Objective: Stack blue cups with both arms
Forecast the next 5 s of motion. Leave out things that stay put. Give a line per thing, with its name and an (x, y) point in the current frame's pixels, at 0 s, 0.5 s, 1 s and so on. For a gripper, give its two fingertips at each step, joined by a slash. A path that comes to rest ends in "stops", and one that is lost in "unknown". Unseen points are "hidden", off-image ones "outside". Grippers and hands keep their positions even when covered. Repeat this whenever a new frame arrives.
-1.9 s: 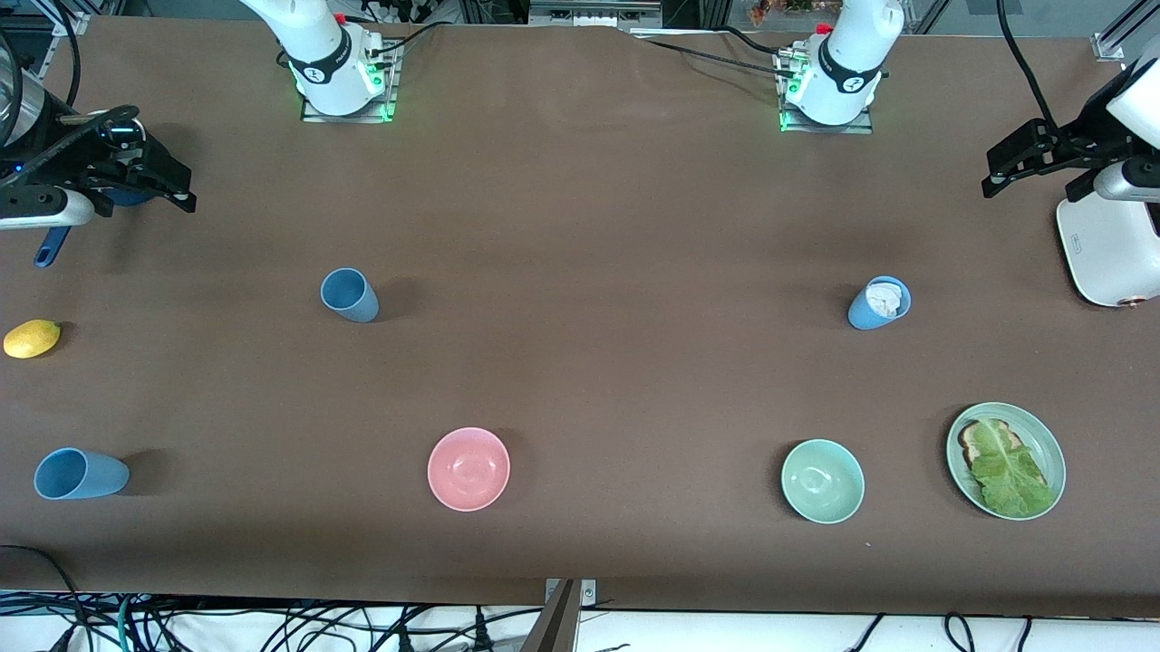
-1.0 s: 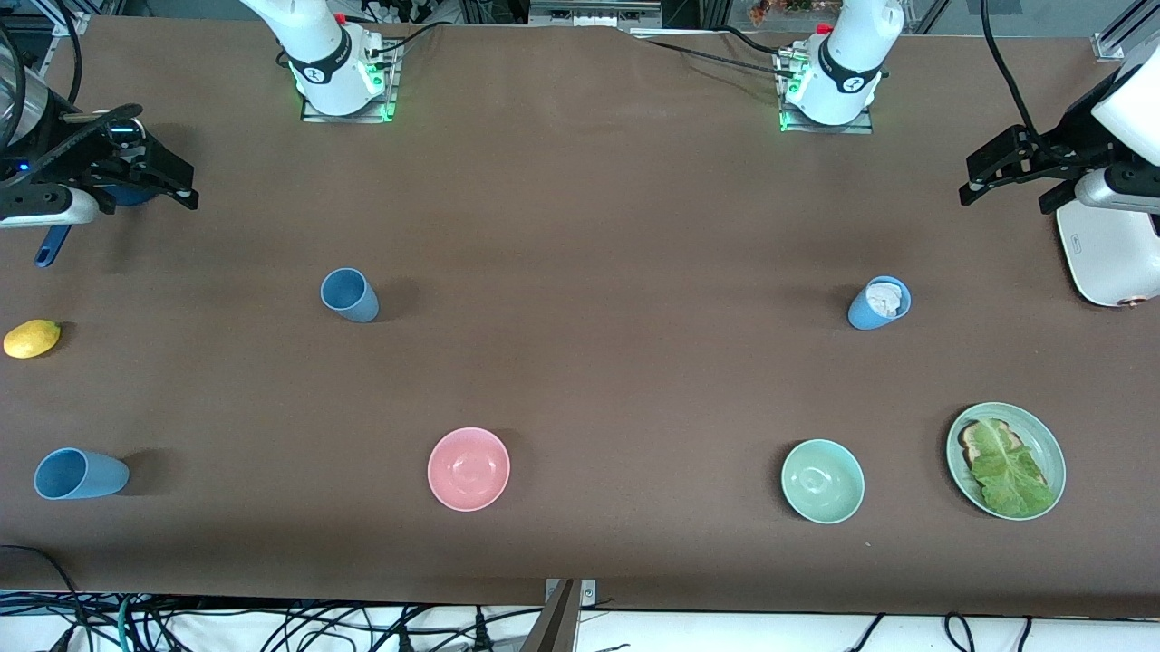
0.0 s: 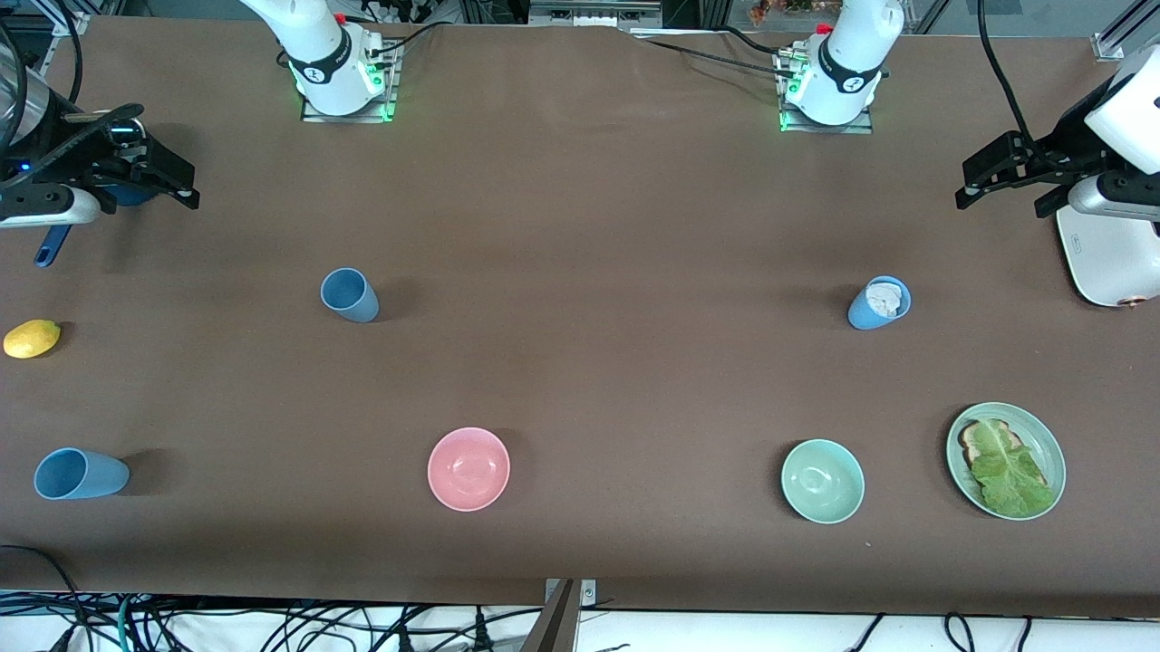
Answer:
robot's left gripper: (960, 201)/(1034, 209) (964, 202)/(1037, 210) (975, 204)/(1049, 211) (969, 214)/(1042, 221) (961, 269)/(1023, 268) (947, 294)/(1007, 294) (929, 307)/(984, 310) (907, 313)/(959, 316) (896, 311)/(945, 316) (897, 297)/(947, 302) (892, 297)/(942, 302)
robot's right gripper: (118, 206)/(193, 202) (118, 205)/(194, 201) (119, 205)/(194, 201) (122, 207)/(197, 203) (129, 213)/(203, 209) (159, 225)/(229, 220) (153, 223)/(224, 218) stops

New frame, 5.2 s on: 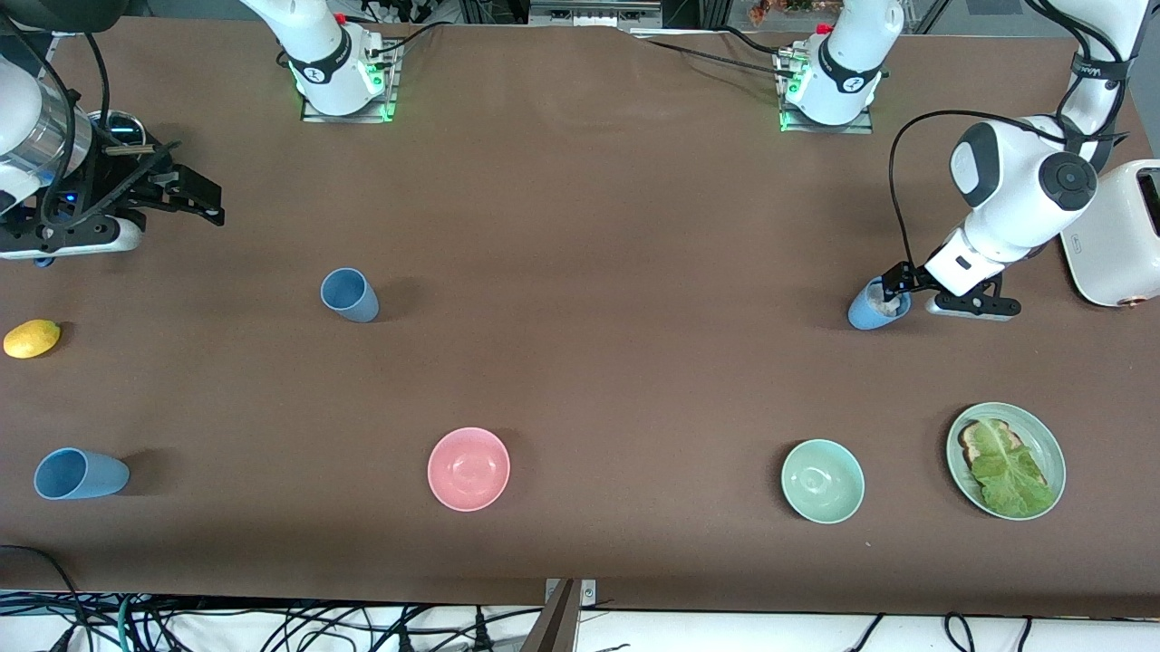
blue cup with white contents: (879, 302) (879, 302) (881, 305) (877, 307) (820, 301) (763, 294) (704, 298) (646, 308) (594, 319) (584, 328) (585, 330)
robot's left gripper: (888, 298)/(938, 302) (884, 303)/(932, 308) (891, 308)/(915, 311) (902, 311)/(905, 311) (890, 313)/(893, 313) (807, 300)/(810, 300) (700, 281)/(703, 280) (624, 287)/(627, 286) (609, 311)/(611, 309) (600, 319)/(603, 318) (599, 323)/(605, 319)

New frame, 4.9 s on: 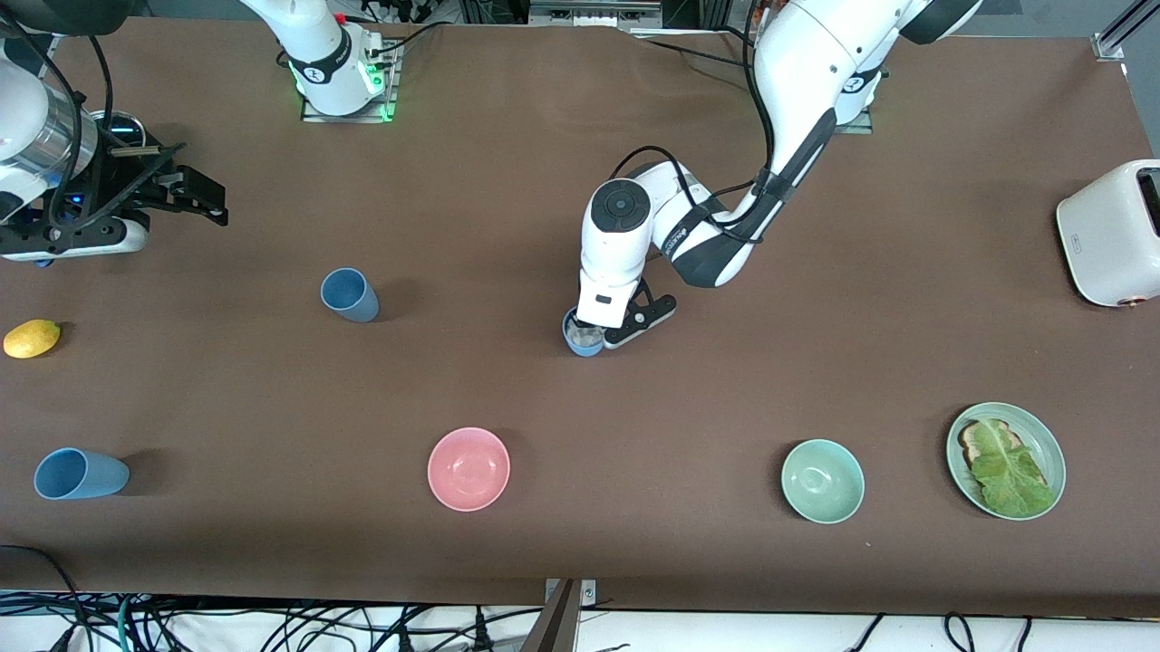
empty blue cup: (350, 295) (350, 295) (350, 295) (350, 295) (350, 295) (350, 295) (349, 295) (344, 296) (339, 297) (339, 297) (376, 292)
robot's left gripper: (600, 322)/(604, 319) (588, 332)/(620, 314) (584, 337)/(626, 317) (582, 336)/(629, 317) (630, 301)/(687, 280) (686, 274)/(751, 252) (772, 268)/(846, 254) (903, 265)/(990, 261) (993, 273)/(1072, 263) (1038, 240)/(1126, 244) (1004, 182)/(1085, 188)
robot's right gripper: (150, 224)/(222, 219) (172, 250)/(240, 244) (216, 278)/(277, 273) (253, 284)/(306, 280) (266, 275)/(317, 271) (278, 287)/(326, 283) (296, 296)/(335, 293) (314, 296)/(332, 295) (322, 298)/(323, 298) (301, 297)/(303, 297) (346, 292)/(348, 292)

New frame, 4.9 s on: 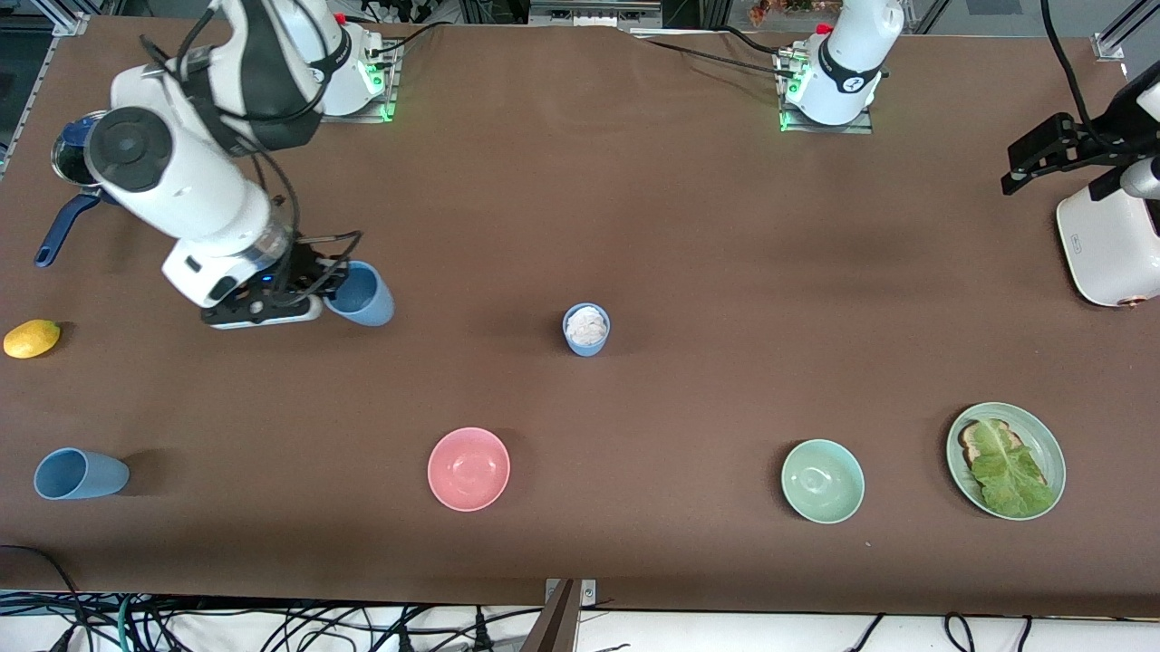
empty blue cup: (359, 293) (493, 284) (560, 284) (572, 294) (583, 304) (585, 310) (585, 314) stops
robot's left gripper: (1006, 186)/(1088, 192) (1004, 167)/(1085, 174) (991, 164)/(1069, 170) (989, 170)/(1067, 177) (990, 172)/(1068, 179) (996, 176)/(1074, 181) (994, 182)/(1072, 187) stops
robot's right gripper: (331, 293)/(333, 293) (460, 279)/(462, 279) (528, 276)/(531, 276) (558, 281)/(560, 281) (556, 292)/(558, 292) (559, 296)/(561, 296) (555, 302)/(557, 302) (553, 305)/(563, 307) (532, 300)/(582, 310) (425, 290)/(489, 299) (194, 237)/(268, 236)

